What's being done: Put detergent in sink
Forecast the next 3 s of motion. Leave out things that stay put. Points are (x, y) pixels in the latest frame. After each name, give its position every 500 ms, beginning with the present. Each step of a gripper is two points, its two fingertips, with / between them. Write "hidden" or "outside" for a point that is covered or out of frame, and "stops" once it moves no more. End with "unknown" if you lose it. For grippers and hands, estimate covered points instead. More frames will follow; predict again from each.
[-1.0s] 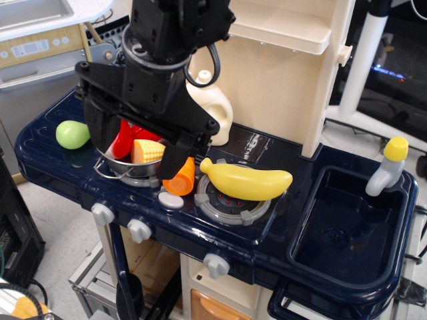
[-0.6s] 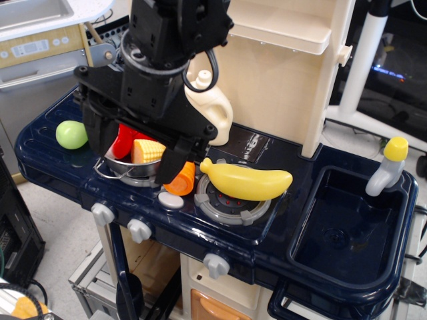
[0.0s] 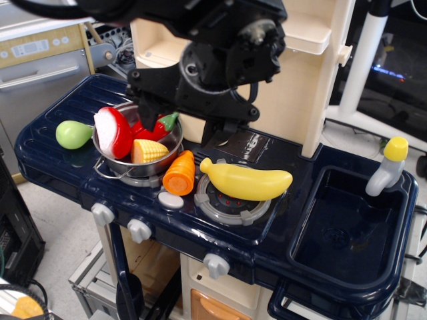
cream detergent bottle: (206, 113) (206, 113) (206, 113) (207, 115) (209, 119) (225, 127) (310, 150)
orange toy carrot: (180, 174) (180, 174) (180, 174) (180, 174) (180, 174) (178, 185) (178, 185)
black robot gripper: (148, 130)/(209, 148) (167, 111)/(224, 125) (185, 93)/(239, 102) (191, 99)/(233, 107) (193, 109)/(222, 116) (212, 114)/(219, 130) (300, 133)/(310, 155)

